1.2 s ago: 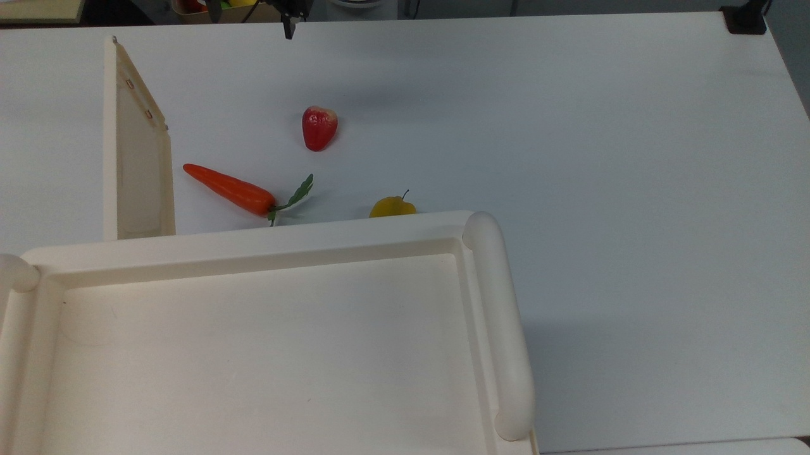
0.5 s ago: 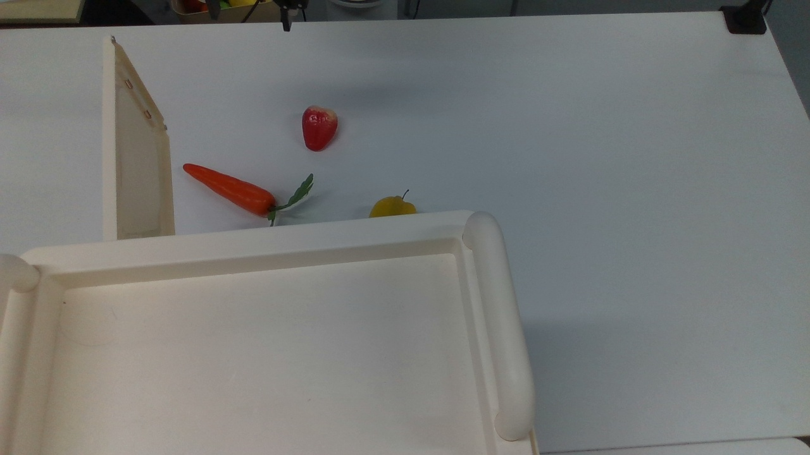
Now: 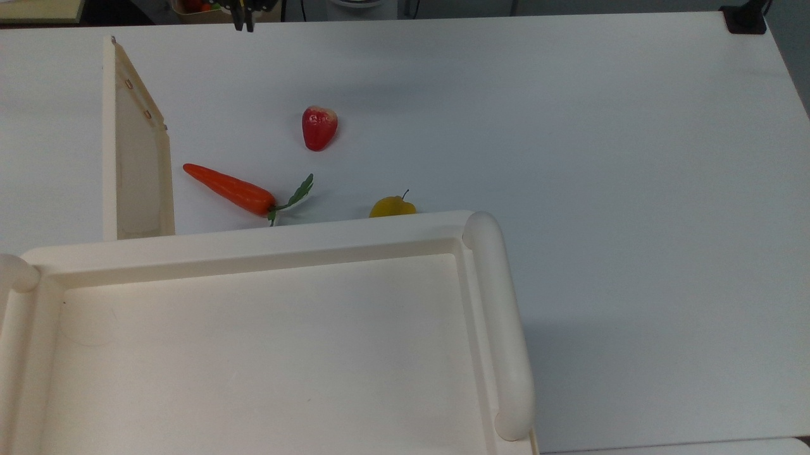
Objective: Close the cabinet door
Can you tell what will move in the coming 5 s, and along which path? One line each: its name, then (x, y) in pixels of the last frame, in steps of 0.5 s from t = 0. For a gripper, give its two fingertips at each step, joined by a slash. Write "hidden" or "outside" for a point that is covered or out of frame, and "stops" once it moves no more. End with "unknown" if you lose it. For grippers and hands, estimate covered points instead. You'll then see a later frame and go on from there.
cream cabinet door: (139, 174) (139, 174) (139, 174) (139, 174) (156, 173) (196, 176) (232, 189) hidden hidden hidden hidden
gripper: (242, 31)/(256, 32) (227, 26)/(228, 26) (167, 16)/(168, 16) (89, 65)/(90, 65) (87, 140)/(88, 140) (148, 162)/(149, 162) (244, 180)/(245, 180) (304, 239)/(305, 239) (339, 271)/(340, 271) (350, 298)/(351, 298) (355, 299)/(356, 299)

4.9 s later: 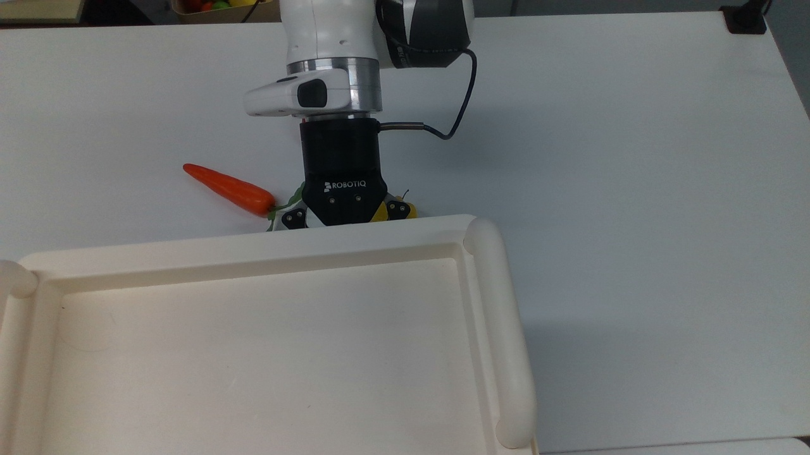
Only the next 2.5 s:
gripper: (355, 299)/(356, 299) (346, 292)/(347, 292) (316, 180)/(324, 180) (307, 81)/(323, 81) (236, 31)/(301, 40) (206, 29)/(273, 42)

